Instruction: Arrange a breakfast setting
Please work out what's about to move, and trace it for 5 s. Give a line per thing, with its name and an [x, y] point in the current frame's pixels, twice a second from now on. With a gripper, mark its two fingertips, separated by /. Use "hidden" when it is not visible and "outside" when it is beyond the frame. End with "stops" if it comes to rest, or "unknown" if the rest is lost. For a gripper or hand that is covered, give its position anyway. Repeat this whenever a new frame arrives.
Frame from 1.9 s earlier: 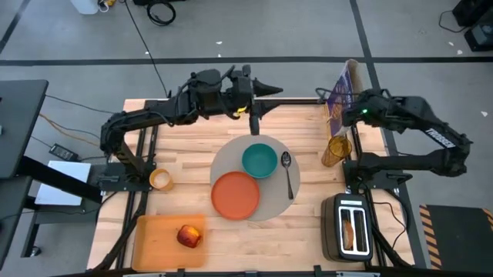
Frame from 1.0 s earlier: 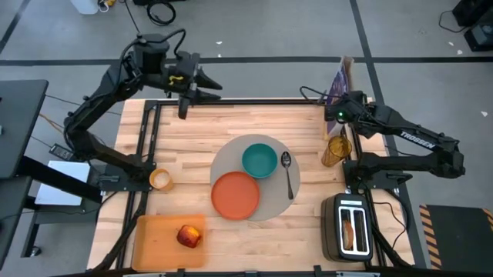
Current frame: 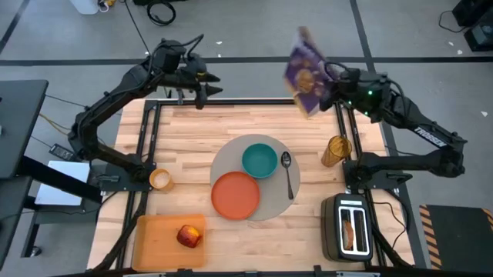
purple cereal box: [307, 75] [272, 119] [261, 91] [249, 63] [238, 35] [243, 38] [251, 42] [262, 42] [262, 46] [275, 66] [296, 106]
robot's left gripper: [222, 83]/[224, 92] [245, 97]/[243, 113] [248, 102]/[247, 111] [245, 96]/[245, 96] [212, 42]/[212, 42] [215, 40]/[215, 40] [222, 49]/[222, 49] [236, 52]/[236, 52] [239, 54]/[239, 58] [210, 63]/[212, 80] [192, 82]/[197, 92]
robot's right gripper: [321, 80]/[321, 80] [290, 111]/[290, 111] [287, 113]/[287, 113] [290, 100]/[291, 96] [306, 89]/[311, 79] [284, 89]/[283, 71] [289, 75]/[292, 57] [299, 68]/[298, 56] [297, 71]/[297, 62] [314, 84]/[313, 75] [328, 121]/[326, 114]

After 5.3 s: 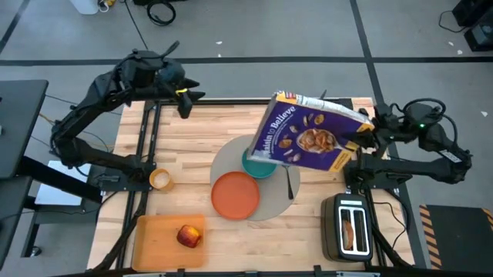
purple cereal box: [310, 132] [310, 149] [308, 145] [297, 141] [291, 141] [285, 141] [283, 141] stops
robot's left gripper: [200, 85]/[205, 94] [218, 91]/[223, 100] [219, 91]/[224, 101] [219, 91]/[223, 101] [218, 89]/[222, 100] [215, 84]/[219, 94] stops
robot's right gripper: [340, 134]/[338, 128] [335, 146]/[334, 140] [332, 141]/[333, 136] [320, 136]/[322, 131] [313, 136]/[315, 129] [307, 134]/[308, 126] [304, 136]/[303, 127] [299, 135]/[298, 126] [299, 134]/[298, 125] [300, 135]/[299, 126] [302, 136]/[301, 126]

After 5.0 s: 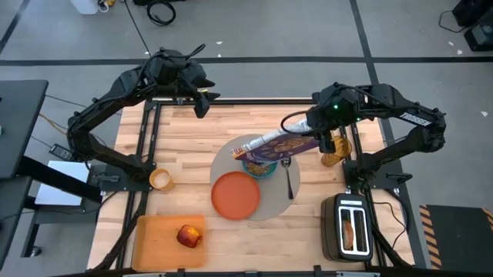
robot's right gripper: [302, 136]/[301, 126] [305, 136]/[304, 126] [304, 137]/[303, 128] [300, 135]/[299, 126] [302, 137]/[301, 128] [292, 139]/[291, 130] [300, 135]/[299, 125] [309, 133]/[309, 124] stops

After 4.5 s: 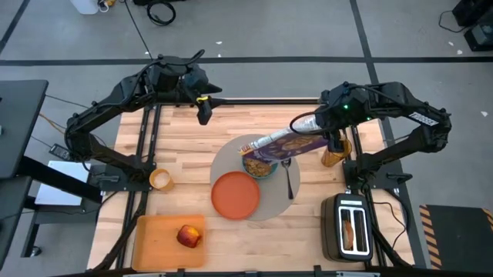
purple cereal box: [285, 138] [284, 139] [282, 138] [280, 137] [286, 139] [302, 134] [316, 110] [296, 83] [276, 55] [270, 58] [264, 47]
robot's left gripper: [222, 90]/[226, 100] [222, 90]/[226, 100] [220, 88]/[224, 98] [218, 85]/[222, 96] [199, 67]/[203, 79] [182, 68]/[184, 82] [194, 72]/[195, 86] [247, 87]/[245, 104] [269, 85]/[266, 105] [265, 85]/[264, 90] [256, 70]/[256, 71]
robot's right gripper: [311, 135]/[310, 126] [310, 135]/[310, 126] [308, 135]/[307, 125] [305, 135]/[304, 125] [312, 133]/[311, 124] [326, 135]/[325, 127] [364, 111]/[362, 102] [355, 83]/[351, 72] [313, 80]/[311, 70] [302, 91]/[300, 79] [319, 97]/[323, 77]

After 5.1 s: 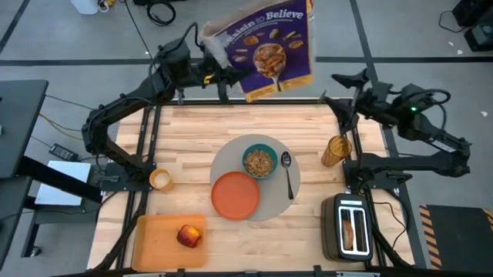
purple cereal box: [263, 45] [250, 60] [218, 91] [191, 93] [169, 96] [165, 97] [164, 100] stops
robot's left gripper: [254, 69]/[254, 69] [233, 75]/[233, 75] [204, 101]/[204, 101] [171, 110]/[171, 110] [163, 112]/[163, 112] [160, 121]/[168, 121] [156, 111]/[166, 113] [150, 95]/[161, 98] [145, 81]/[157, 85] [183, 107]/[185, 117] [188, 168]/[192, 176]
robot's right gripper: [323, 96]/[330, 75] [336, 91]/[347, 72] [325, 83]/[340, 67] [311, 74]/[328, 59] [301, 76]/[317, 62] [301, 76]/[317, 63] [301, 77]/[317, 63] [300, 77]/[316, 64] [300, 78]/[316, 64] [302, 75]/[318, 60] [304, 70]/[321, 54]

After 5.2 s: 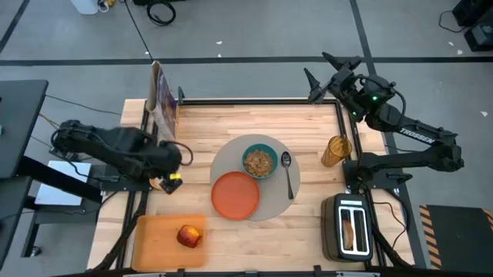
small orange cup of milk: [162, 180] [162, 180] [162, 180] [164, 179] [188, 162] [222, 146] [244, 137] [245, 137] [252, 130] [264, 119] [265, 125]
robot's left gripper: [167, 175]/[175, 184] [165, 182]/[171, 188] [163, 182]/[169, 187] [169, 185]/[170, 185] [194, 170]/[194, 170] [221, 145]/[222, 145] [236, 144]/[236, 145] [237, 144]/[236, 145] [226, 122]/[227, 132] [200, 102]/[205, 110] [202, 99]/[207, 106]
robot's right gripper: [305, 67]/[322, 53] [293, 72]/[308, 57] [290, 73]/[306, 58] [282, 84]/[294, 68] [262, 115]/[269, 100] [245, 144]/[244, 125] [239, 148]/[237, 130] [237, 145]/[236, 129] [245, 132]/[246, 116] [265, 128]/[264, 115] [265, 131]/[262, 119]

